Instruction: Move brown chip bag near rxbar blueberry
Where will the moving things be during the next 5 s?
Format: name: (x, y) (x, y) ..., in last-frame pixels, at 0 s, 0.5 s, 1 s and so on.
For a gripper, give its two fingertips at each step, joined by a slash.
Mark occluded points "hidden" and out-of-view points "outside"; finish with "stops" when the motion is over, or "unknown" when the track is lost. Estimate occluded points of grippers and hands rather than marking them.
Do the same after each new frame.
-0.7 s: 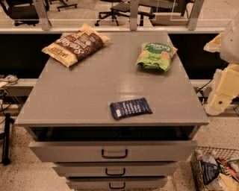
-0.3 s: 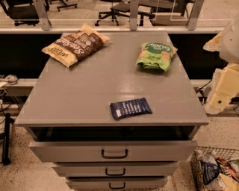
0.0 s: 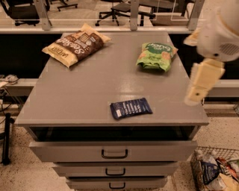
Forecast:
cream two-finger robot gripper: (191, 103)/(184, 42) (153, 86)/(149, 30) (135, 78)/(133, 26) (121, 73)/(123, 26) (92, 62)/(100, 23) (75, 55)/(86, 23) (63, 53)/(77, 25) (57, 54)/(72, 29) (58, 57)/(71, 34) (64, 55)/(69, 43) (67, 51)/(69, 45)

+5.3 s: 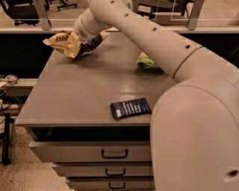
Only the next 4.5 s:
brown chip bag: (76, 42) (82, 45) (88, 49) (103, 58) (113, 66) (115, 70) (115, 72) (113, 74) stops
cream two-finger robot gripper: (68, 48)/(69, 44) (79, 49)/(79, 45) (89, 49)/(89, 46) (105, 61)/(104, 55) (118, 71)/(117, 64) (124, 76)/(120, 69) (125, 79)/(121, 71) (131, 88)/(108, 61) (147, 90)/(119, 44) (167, 86)/(149, 33)

